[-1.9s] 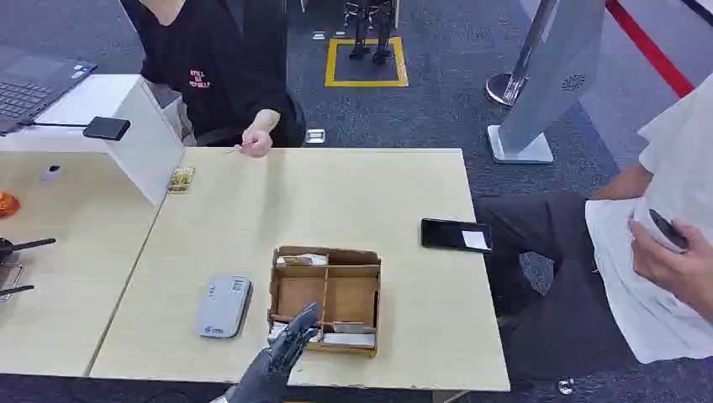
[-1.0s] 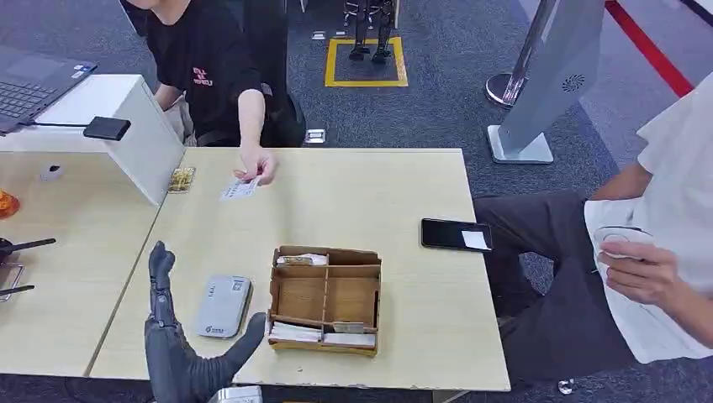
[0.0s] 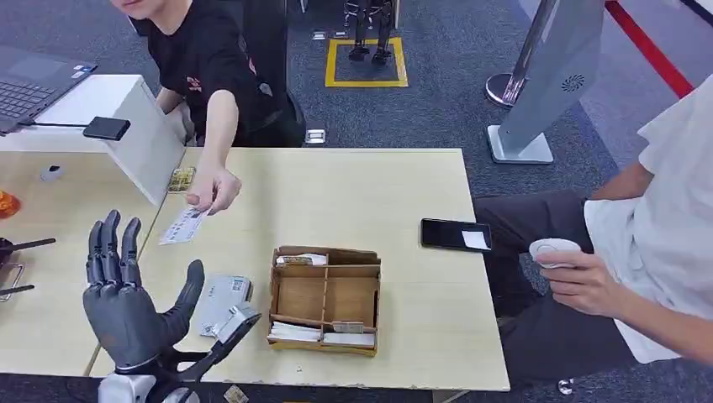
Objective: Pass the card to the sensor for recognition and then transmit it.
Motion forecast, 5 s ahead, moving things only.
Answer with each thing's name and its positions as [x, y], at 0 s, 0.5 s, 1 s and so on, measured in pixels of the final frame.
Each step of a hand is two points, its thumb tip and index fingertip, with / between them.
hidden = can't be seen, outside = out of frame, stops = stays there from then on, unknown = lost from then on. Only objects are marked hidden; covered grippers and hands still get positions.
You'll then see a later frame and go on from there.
white ID card: [184, 225] [177, 234] [182, 235] [226, 258] [255, 277] [225, 283] [196, 289] [188, 296] [195, 302] [200, 301] [202, 298]
white and black handheld controller: [559, 258] [559, 258] [576, 253] [582, 252] [590, 260] [611, 301] [631, 343] [623, 354] [597, 344] [581, 345] [576, 350]
left robot hand: [196, 263]/[136, 219] [178, 248]/[170, 238] [180, 244]/[175, 236] [218, 268]/[210, 260] [242, 288]/[232, 279] [213, 293]/[202, 285] [184, 298]/[171, 291] [177, 303]/[164, 296] [184, 309]/[171, 302] [188, 308]/[176, 300] [189, 305]/[178, 297]
human hand on the left: [202, 208]/[188, 199] [195, 220]/[183, 208] [197, 204]/[195, 214] [244, 194]/[253, 203] [282, 186]/[299, 194] stops
human hand on the right: [570, 253]/[536, 257] [570, 253]/[536, 259] [584, 242]/[548, 256] [584, 238]/[552, 249] [587, 243]/[560, 252] [605, 285]/[578, 294] [623, 326]/[596, 335] [614, 337]/[590, 350] [587, 328]/[567, 346] [570, 329]/[554, 352] [564, 335]/[551, 358]

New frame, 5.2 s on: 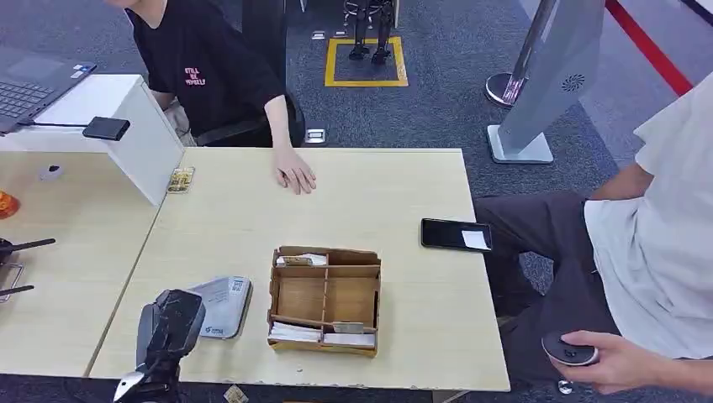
white ID card: [203, 298] [203, 303] [206, 306] [214, 307] [221, 308] [229, 310] [236, 305] [241, 292] [237, 284] [223, 275] [222, 279]
white and black handheld controller: [575, 352] [577, 358] [584, 363] [580, 333] [575, 320] [569, 310] [562, 302] [554, 298] [554, 307] [565, 314] [575, 313]
left robot hand: [189, 305]/[178, 296] [189, 308]/[180, 299] [193, 312]/[184, 303] [200, 314]/[191, 307] [208, 315]/[199, 308] [216, 316]/[208, 309] [222, 311]/[216, 303] [227, 298]/[223, 288] [225, 291]/[221, 280] [215, 283]/[210, 274] [215, 286]/[212, 278]
human hand on the right: [563, 336]/[550, 360] [565, 342]/[554, 366] [572, 346]/[561, 370] [569, 318]/[556, 338] [564, 305]/[550, 324] [558, 294]/[544, 313] [551, 287]/[537, 306] [543, 283]/[528, 303] [542, 292]/[528, 314] [562, 298]/[540, 320] [578, 299]/[550, 318]

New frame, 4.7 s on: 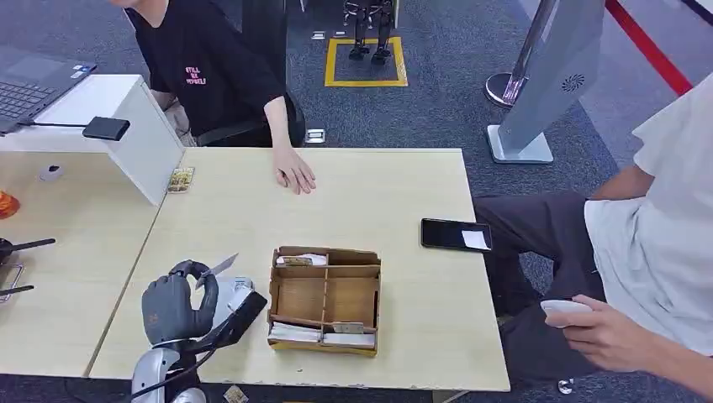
white ID card: [216, 271] [227, 284] [237, 298] [233, 303] [228, 308] [224, 312] [222, 313] [219, 316] [215, 316] [213, 310] [207, 276]
white and black handheld controller: [572, 314] [577, 312] [582, 311] [580, 316] [578, 322] [577, 329] [577, 339] [581, 343] [582, 339] [585, 319] [554, 303]
left robot hand: [209, 278]/[205, 271] [218, 291]/[216, 282] [227, 303]/[227, 294] [223, 307]/[224, 298] [219, 312]/[220, 302] [216, 315]/[217, 305] [215, 316]/[217, 306] [214, 321]/[217, 312] [209, 321]/[212, 312] [206, 315]/[209, 305] [201, 281]/[202, 270]
human hand on the right: [574, 297]/[546, 319] [581, 299]/[553, 318] [588, 302]/[559, 316] [587, 306]/[558, 323] [587, 311]/[558, 329] [586, 318]/[557, 337] [588, 329]/[559, 348] [592, 331]/[563, 353] [594, 327]/[564, 349] [598, 310]/[565, 328] [567, 294]/[534, 313]

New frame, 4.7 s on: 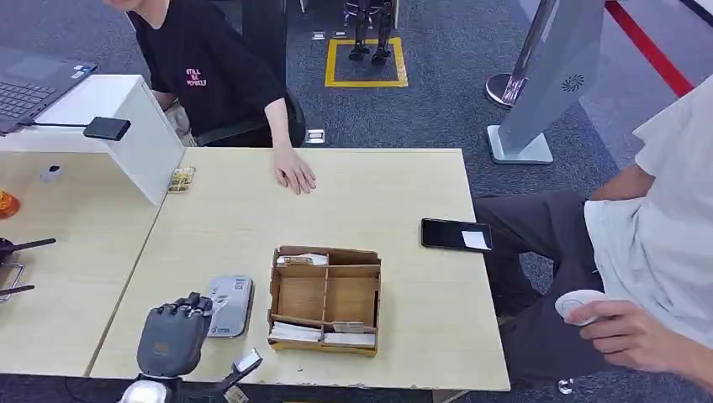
white ID card: [212, 307] [205, 254] [197, 201] [188, 159] [172, 161] [178, 155] [185, 184] [185, 187] [185, 180] stops
white and black handheld controller: [586, 311] [533, 298] [479, 286] [445, 276] [485, 276] [636, 245] hidden hidden [693, 223] [675, 201] [661, 193]
left robot hand: [205, 312]/[207, 302] [198, 260]/[198, 250] [191, 208]/[190, 198] [183, 167]/[179, 156] [166, 167]/[161, 156] [180, 175]/[130, 132] [128, 212]/[94, 175] [152, 303]/[177, 219] [293, 375]/[270, 273] [308, 370]/[326, 322] [335, 361]/[361, 325]
human hand on the left: [283, 186]/[299, 194] [263, 174]/[276, 191] [242, 161]/[253, 187] [219, 152]/[226, 182] [183, 156]/[182, 169] [176, 149]/[164, 157] [189, 178]/[188, 187] [187, 183]/[185, 193] stops
human hand on the right: [599, 303]/[566, 319] [545, 288]/[513, 308] [491, 273]/[460, 296] [453, 259]/[424, 287] [481, 247]/[453, 289] [628, 216]/[589, 246] outside [709, 220]/[697, 213] [696, 213]/[663, 218] [680, 193]/[647, 197] [662, 176]/[633, 183]

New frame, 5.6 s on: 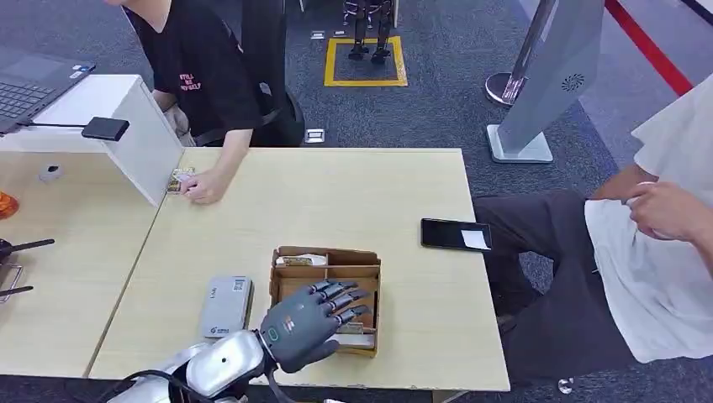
white and black handheld controller: [649, 201] [642, 194] [635, 186] [618, 186] [599, 190] [586, 202] [581, 210] [584, 211] stops
left robot hand: [336, 345]/[367, 310] [330, 340]/[359, 308] [323, 334]/[352, 306] [319, 311]/[346, 283] [314, 288]/[339, 260] [305, 280]/[326, 254] [295, 276]/[319, 247] [287, 273]/[310, 245] [282, 271]/[303, 244] [281, 268]/[297, 245] [279, 266]/[292, 247]
human hand on the right: [652, 185]/[622, 199] [645, 176]/[615, 190] [639, 168]/[607, 181] [621, 166]/[589, 183] [602, 170]/[570, 189] [589, 184]/[558, 205] [585, 191]/[554, 213] [589, 193]/[558, 216] stops

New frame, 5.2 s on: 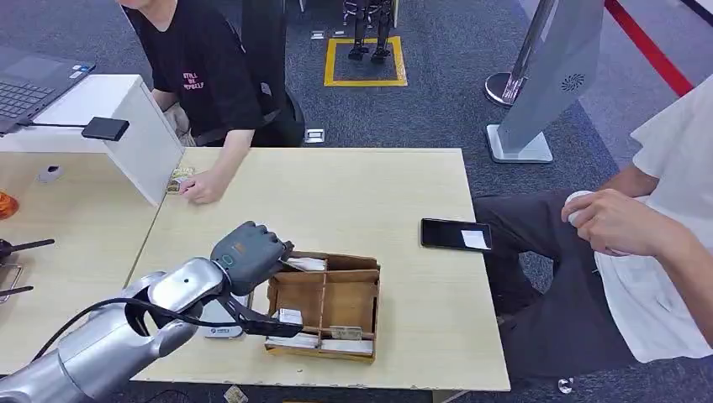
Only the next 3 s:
yellow patterned card: [292, 265] [291, 264] [256, 226] [234, 209] [209, 190] [183, 170] [177, 164]
white and black handheld controller: [586, 213] [614, 191] [629, 200] [588, 232] [546, 273] [504, 315] [520, 303]
left robot hand: [278, 265]/[290, 247] [275, 262]/[286, 244] [245, 212]/[256, 199] [218, 197]/[231, 181] [191, 185]/[198, 168] [163, 173]/[166, 155] [155, 178]/[156, 145]
human hand on the left: [180, 184]/[182, 193] [177, 181]/[176, 190] [164, 174]/[172, 190] [226, 170]/[232, 181] [213, 169]/[217, 180] [201, 167]/[202, 179] [198, 165]/[197, 177]
human hand on the right: [592, 195]/[561, 217] [618, 178]/[583, 197] [639, 189]/[596, 203] [612, 218]/[548, 233] [558, 256]/[508, 273] [504, 294]/[468, 313] [520, 283]/[473, 302]

